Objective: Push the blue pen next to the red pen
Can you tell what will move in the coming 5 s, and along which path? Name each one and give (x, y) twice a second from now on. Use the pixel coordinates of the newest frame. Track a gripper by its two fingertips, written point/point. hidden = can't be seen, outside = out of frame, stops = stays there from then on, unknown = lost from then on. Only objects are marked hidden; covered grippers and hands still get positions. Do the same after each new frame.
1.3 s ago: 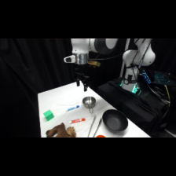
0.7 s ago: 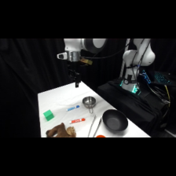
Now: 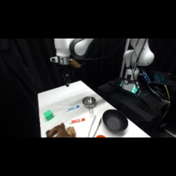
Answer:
blue pen: (73, 108) (73, 108) (73, 108) (73, 108) (73, 109) (75, 115) stops
robot gripper: (67, 86)/(68, 87) (70, 95)/(71, 96) (72, 100)/(73, 101) (72, 104)/(73, 105) (72, 107)/(73, 108) (75, 115)/(76, 116) (79, 118)/(80, 119) (81, 110)/(82, 111) (79, 103)/(79, 103) (75, 103)/(75, 104) (74, 107)/(75, 108)

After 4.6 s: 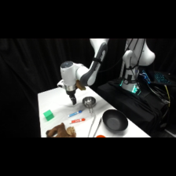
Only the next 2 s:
blue pen: (75, 114) (75, 114) (75, 114) (76, 117) (77, 120)
robot gripper: (74, 104)/(75, 105) (74, 108)/(75, 109) (75, 111)/(76, 112) (77, 115)/(77, 116) (79, 116)/(80, 117)

